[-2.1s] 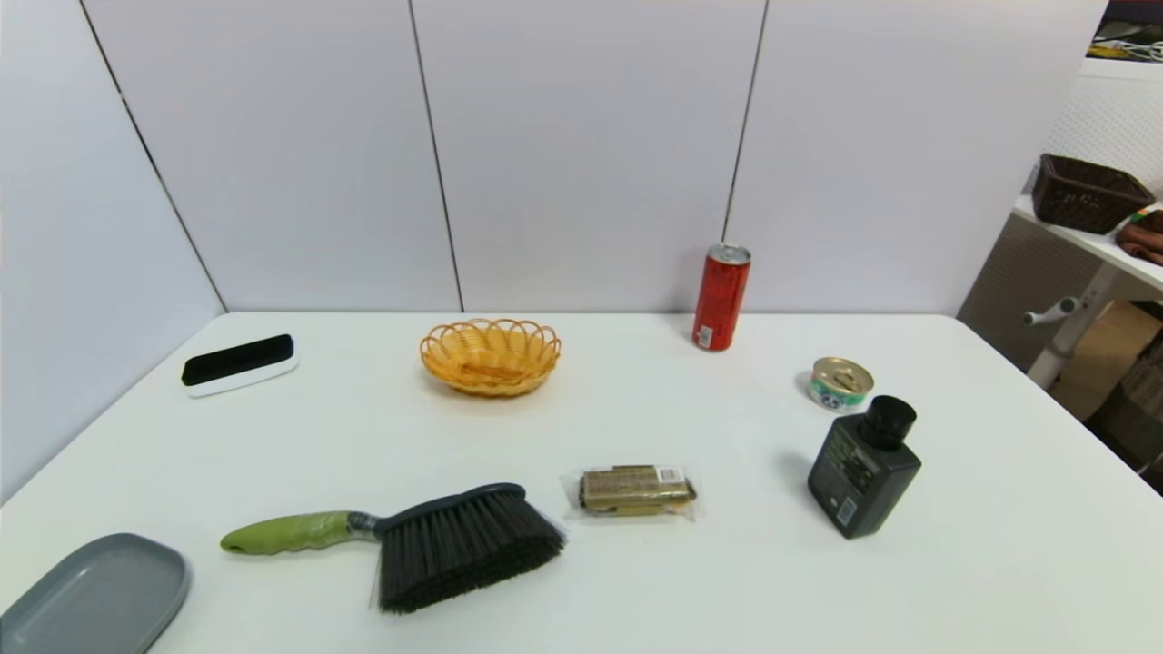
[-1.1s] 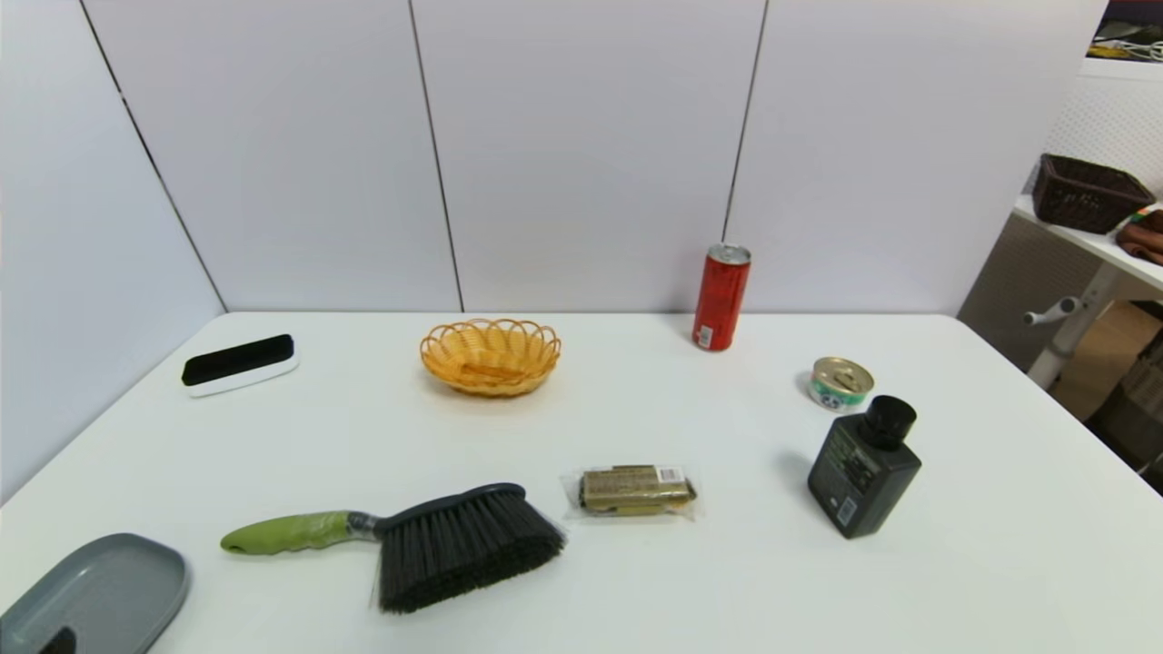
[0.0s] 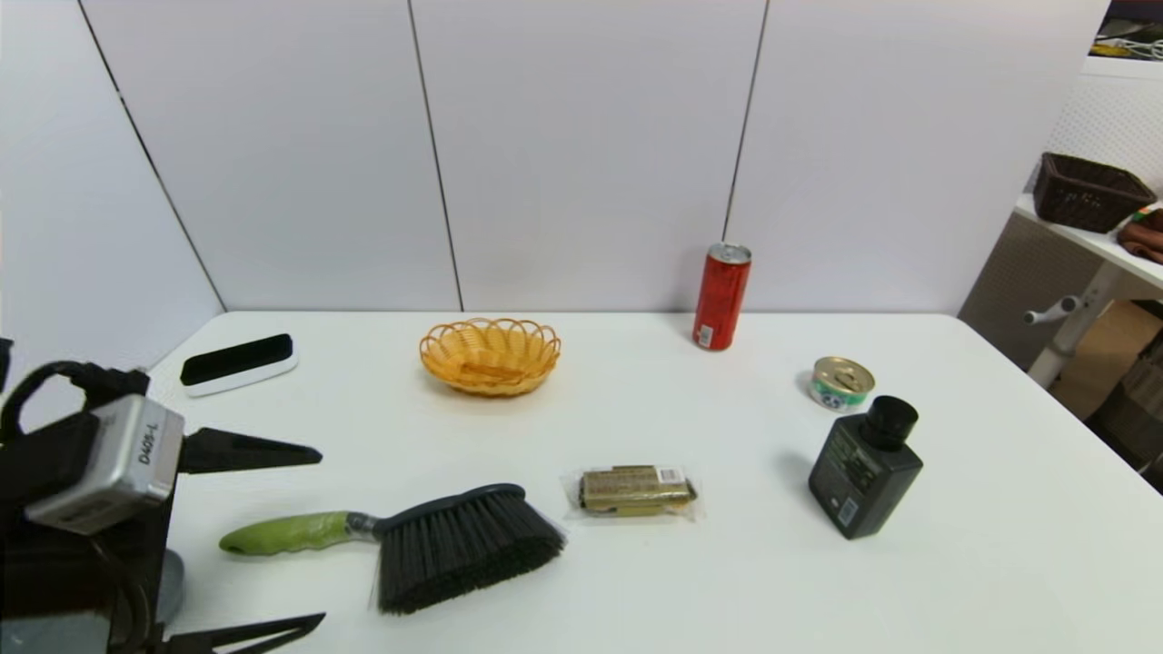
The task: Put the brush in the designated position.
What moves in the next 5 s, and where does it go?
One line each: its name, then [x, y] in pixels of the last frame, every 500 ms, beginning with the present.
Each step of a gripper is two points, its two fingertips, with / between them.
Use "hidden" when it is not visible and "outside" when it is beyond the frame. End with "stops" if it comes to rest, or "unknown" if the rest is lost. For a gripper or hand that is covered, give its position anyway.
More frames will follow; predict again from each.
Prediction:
green-handled black bristle brush: [411, 543] [411, 543] [411, 543] [411, 543] [410, 544] [408, 536] [406, 516] [405, 505] stops
robot's left gripper: [320, 451]/[326, 599] [337, 476]/[327, 601] [360, 462]/[347, 563] [368, 463]/[356, 558] [362, 508]/[354, 556] [359, 508]/[355, 532] [358, 451]/[358, 453] [351, 416]/[351, 418] [351, 419]/[353, 465] [364, 434]/[358, 511] [385, 449]/[369, 539]

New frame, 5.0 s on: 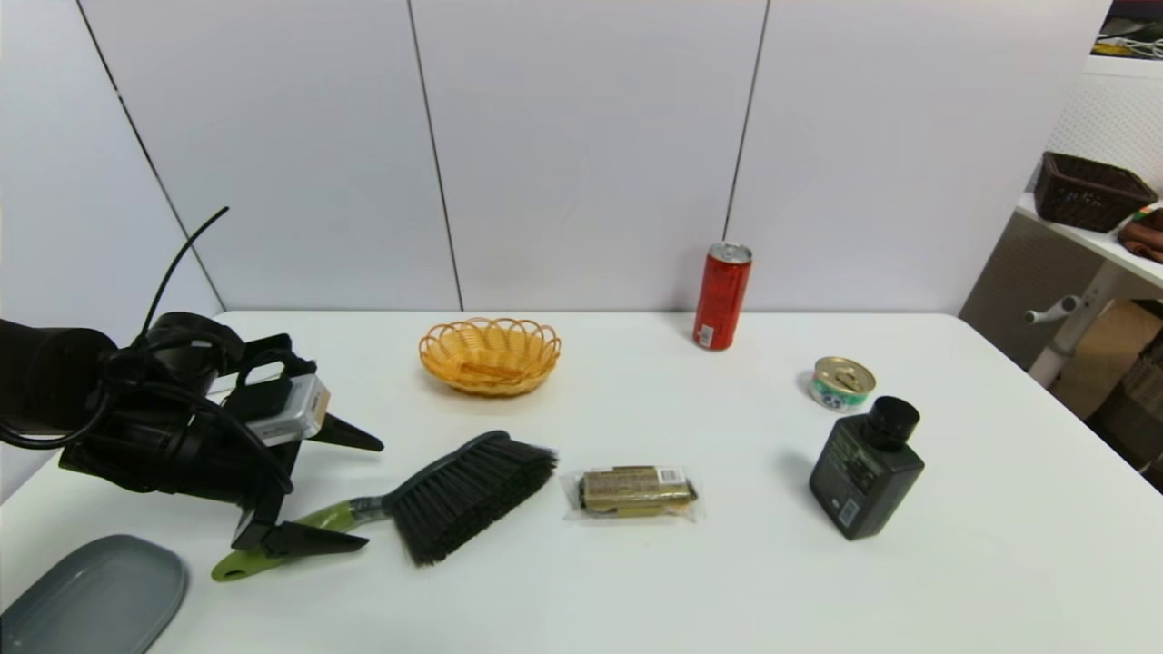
green-handled black bristle brush: [405, 505] [405, 505] [405, 505] [407, 508] [404, 469] [393, 370] [362, 292] [370, 298] [380, 322] [388, 339] [393, 351]
robot's left gripper: [385, 449]/[369, 539] [412, 465]/[391, 560] [412, 483]/[397, 549] [407, 508]/[404, 524] [407, 491]/[404, 506] [403, 402]/[403, 416] [363, 296]/[367, 305] [367, 292]/[373, 298] [382, 323]/[387, 327] [391, 344]/[397, 348] [381, 335]/[402, 348]

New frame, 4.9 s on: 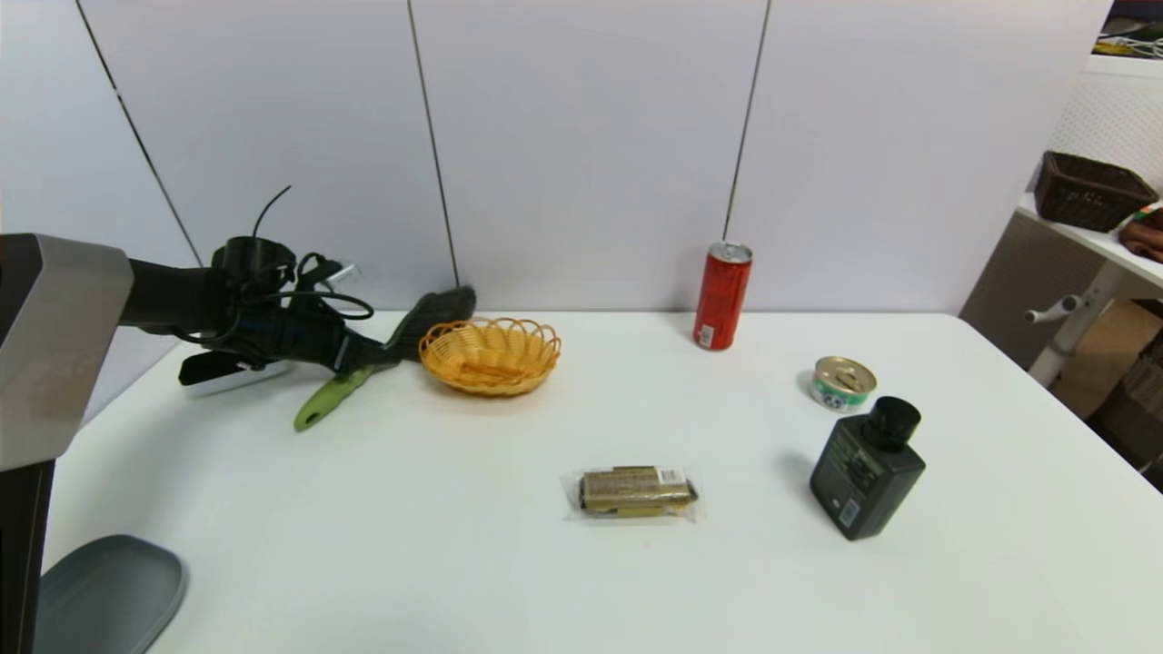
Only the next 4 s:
robot's left gripper: [386, 344]/[402, 354] [342, 322]/[372, 346] [224, 305]/[271, 354] [30, 384]/[129, 473] outside/[97, 643] outside outside outside outside

